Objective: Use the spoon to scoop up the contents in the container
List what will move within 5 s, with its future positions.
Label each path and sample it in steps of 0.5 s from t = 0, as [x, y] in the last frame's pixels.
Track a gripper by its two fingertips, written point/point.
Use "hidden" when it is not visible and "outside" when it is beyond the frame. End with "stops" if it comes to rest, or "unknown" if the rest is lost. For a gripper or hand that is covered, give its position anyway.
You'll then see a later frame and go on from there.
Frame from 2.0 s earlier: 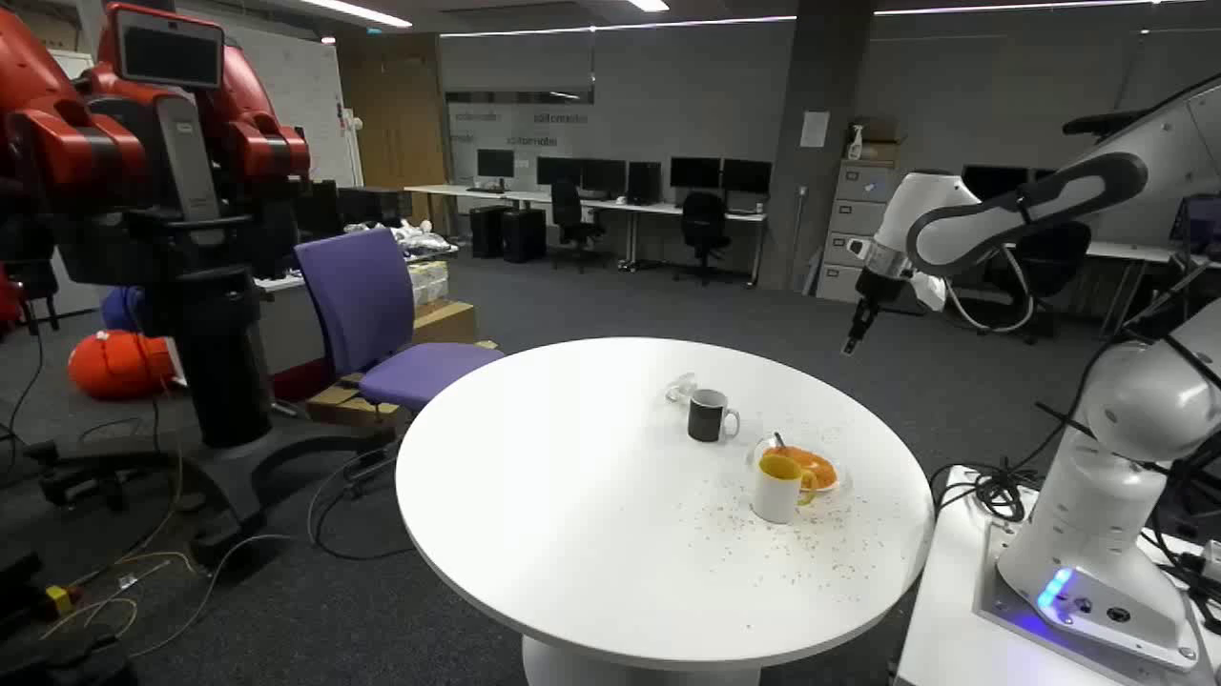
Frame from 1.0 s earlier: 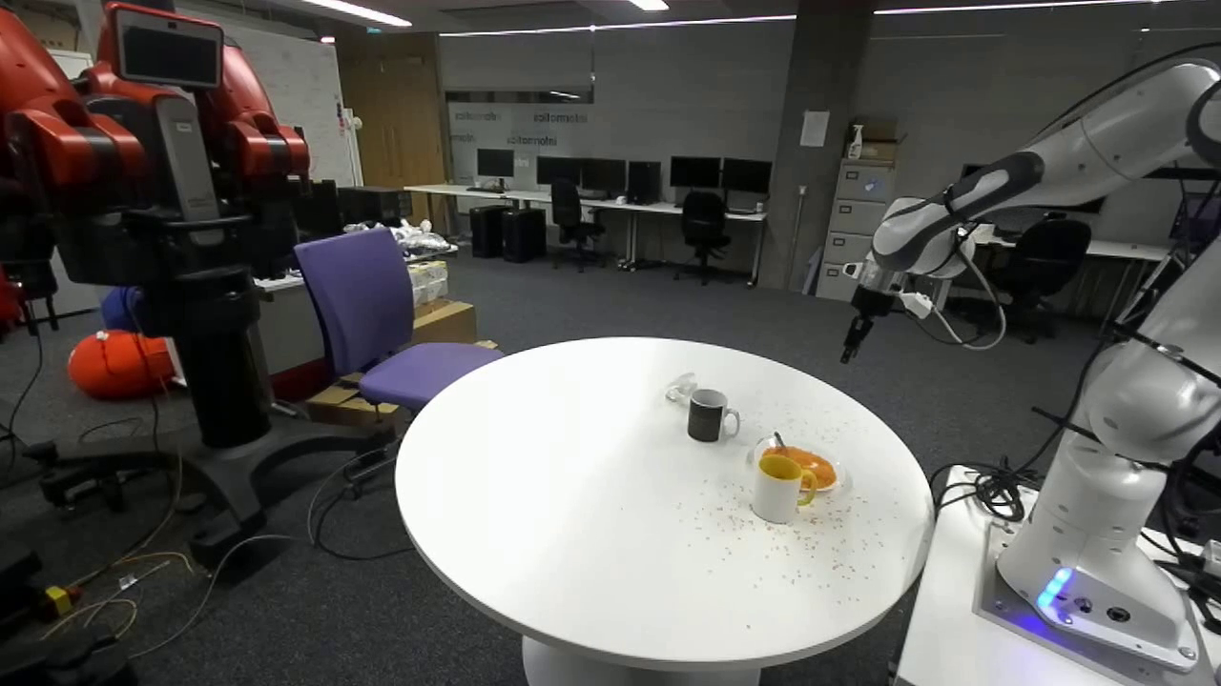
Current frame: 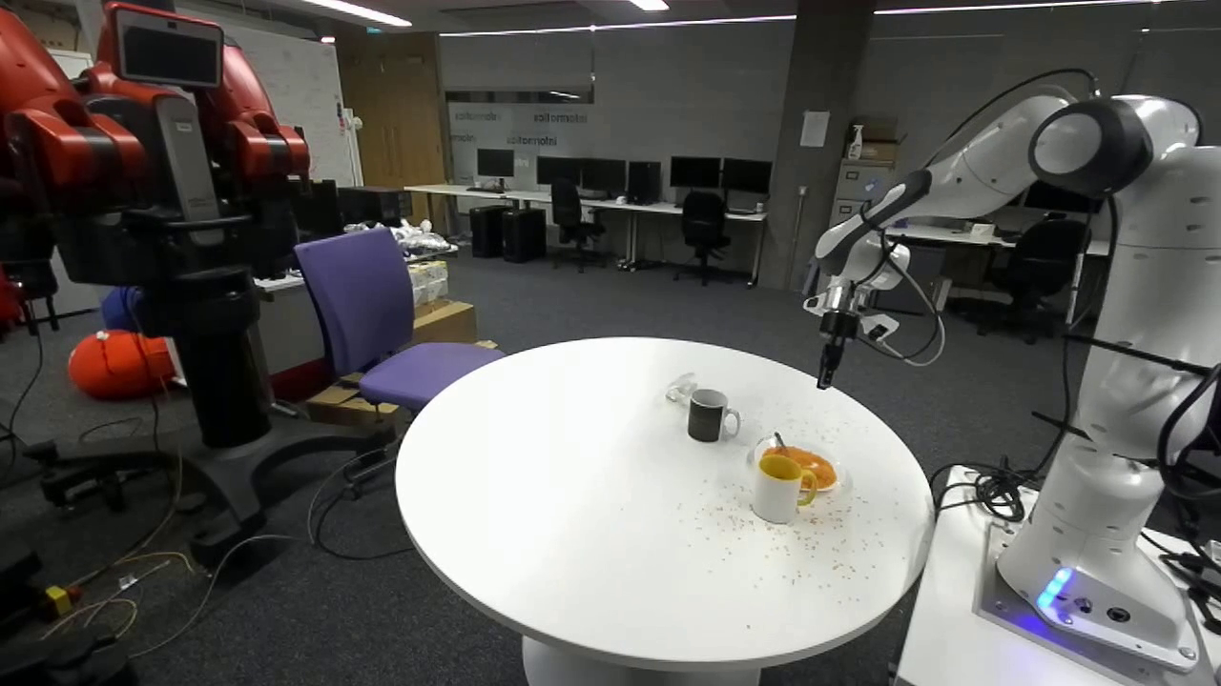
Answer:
gripper: [821, 388]/[826, 387] [817, 389]/[816, 387] [820, 392]/[818, 389] [823, 397]/[821, 391] [806, 401]/[803, 395] [788, 416]/[786, 410] [786, 416]/[785, 405] [786, 418]/[785, 406] [792, 422]/[791, 406] [785, 420]/[785, 402] [778, 429]/[777, 412]

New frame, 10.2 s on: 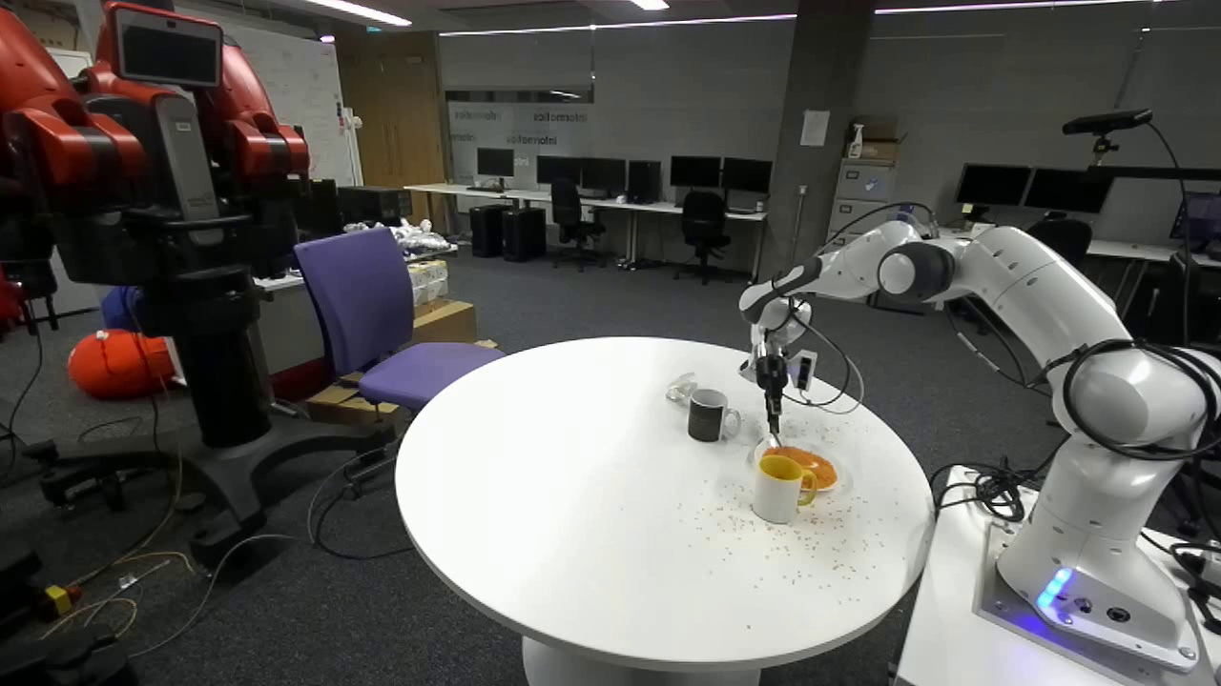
metal spoon: [786, 452] [786, 451] [786, 450] [787, 450] [789, 444] [786, 430] [778, 420] [779, 424] [787, 429] stops
gripper: [776, 433]/[779, 416] [776, 434]/[779, 416] [777, 432]/[778, 425] [778, 429]/[778, 429] [787, 431]/[787, 430] [774, 403]/[774, 403] [772, 397]/[772, 397] [778, 402]/[778, 402] [784, 407]/[784, 407] [793, 405]/[793, 405] [799, 407]/[799, 407]

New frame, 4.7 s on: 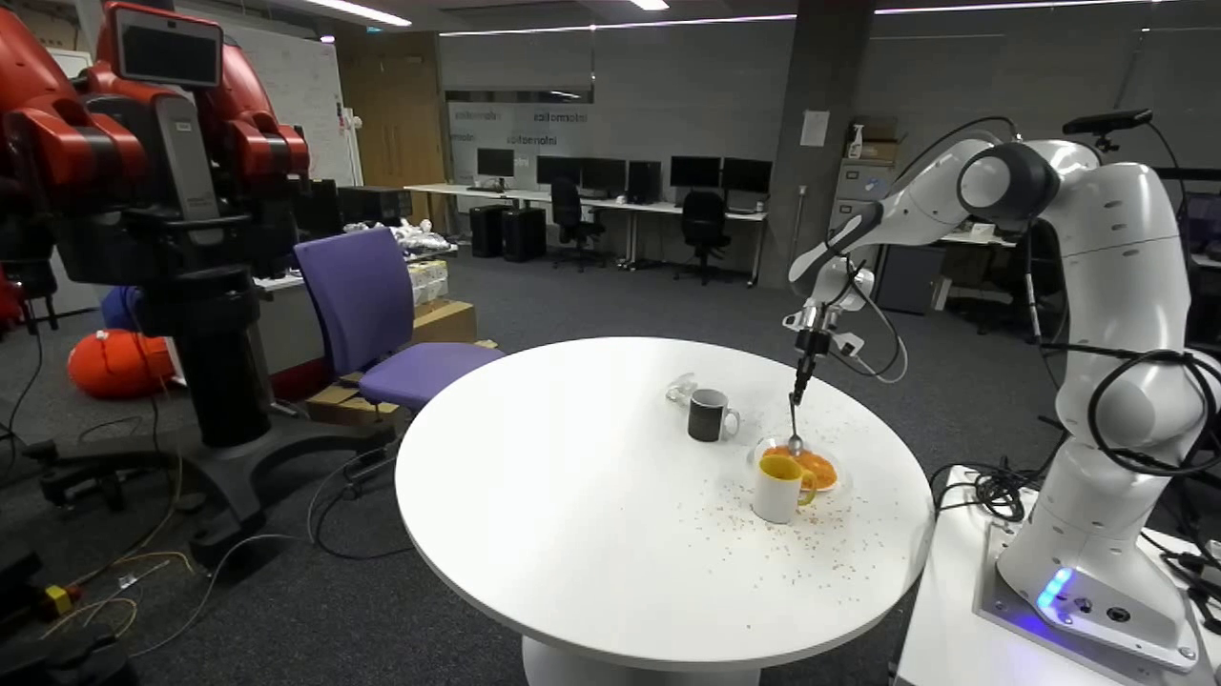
metal spoon: [794, 427] [797, 431] [797, 440] [792, 443] [788, 446] [788, 449] [787, 450] [784, 450] [781, 449] [782, 446] [783, 438]
gripper: [796, 404]/[796, 404] [800, 410]/[800, 410] [800, 419]/[800, 419] [795, 421]/[795, 421] [791, 425]/[791, 425] [792, 431]/[792, 431] [791, 432]/[791, 431] [789, 431]/[789, 430] [786, 431]/[786, 431] [786, 429]/[786, 429] [788, 421]/[788, 420]

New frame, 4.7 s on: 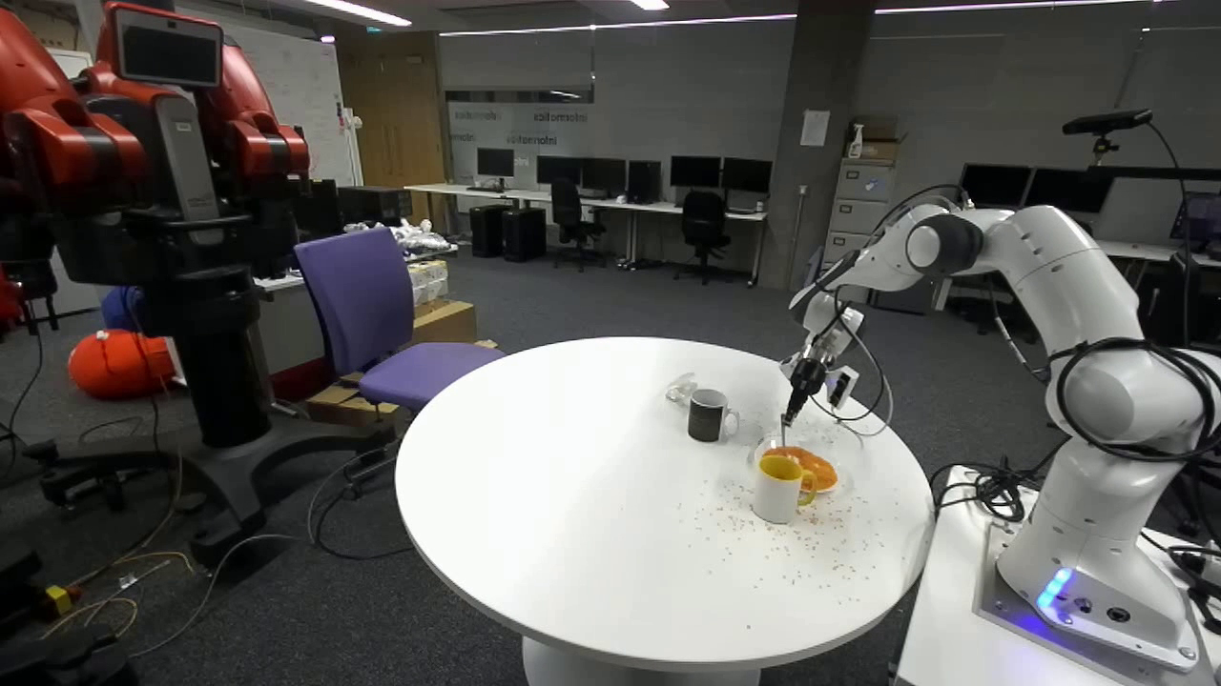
metal spoon: [784, 444] [782, 433] [778, 423] [773, 413] [765, 408] [760, 415] [763, 425] [771, 435] stops
gripper: [787, 426]/[788, 426] [788, 417]/[788, 417] [782, 406]/[783, 405] [778, 394]/[779, 394] [769, 388]/[769, 388] [761, 395]/[762, 395] [761, 405]/[761, 405] [767, 414]/[767, 414] stops

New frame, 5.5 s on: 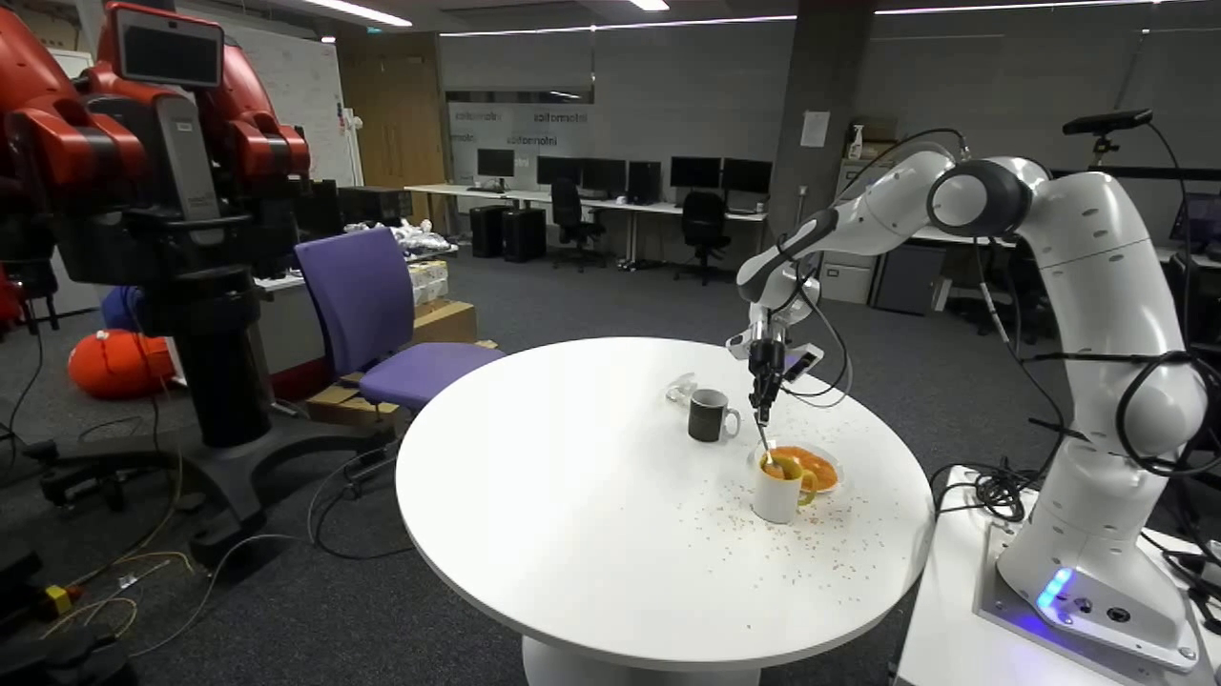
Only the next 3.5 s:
gripper: [764, 426]/[764, 426] [765, 429]/[765, 429] [765, 426]/[766, 426] [759, 423]/[759, 423] [751, 418]/[762, 419] [741, 369]/[756, 372] [781, 332]/[782, 335] [820, 335]/[819, 341]

